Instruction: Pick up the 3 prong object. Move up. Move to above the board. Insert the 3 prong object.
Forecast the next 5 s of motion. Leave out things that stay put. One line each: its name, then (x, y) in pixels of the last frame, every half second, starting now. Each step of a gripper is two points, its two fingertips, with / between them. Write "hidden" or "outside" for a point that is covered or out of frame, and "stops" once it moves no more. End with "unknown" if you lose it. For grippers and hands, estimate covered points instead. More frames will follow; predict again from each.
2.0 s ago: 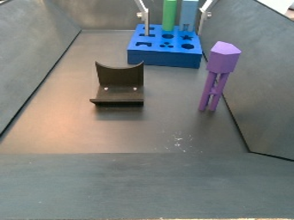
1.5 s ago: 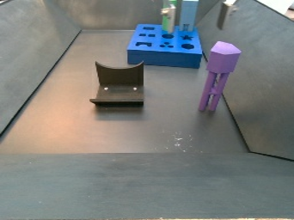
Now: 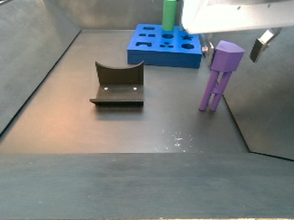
purple three-prong peg: (222, 72) (223, 73) (224, 73) (227, 62) (232, 51) (249, 31) (245, 18) (235, 8) (206, 3) (179, 1) hidden
gripper: (210, 63)/(250, 59) (220, 60)/(238, 59) (221, 61)/(239, 60) (223, 55)/(241, 54) (228, 35)/(248, 34) (249, 13)/(271, 13) outside outside outside outside outside

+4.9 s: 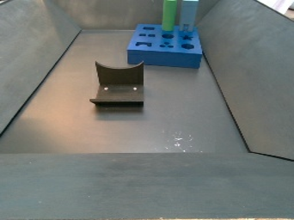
purple three-prong peg: hidden hidden hidden (159, 1) (161, 3) (162, 5) (165, 10) (167, 18) stops
gripper: outside outside outside outside outside outside outside outside/(172, 1) (161, 0)/(171, 3) (162, 0)/(173, 3) outside/(174, 1)

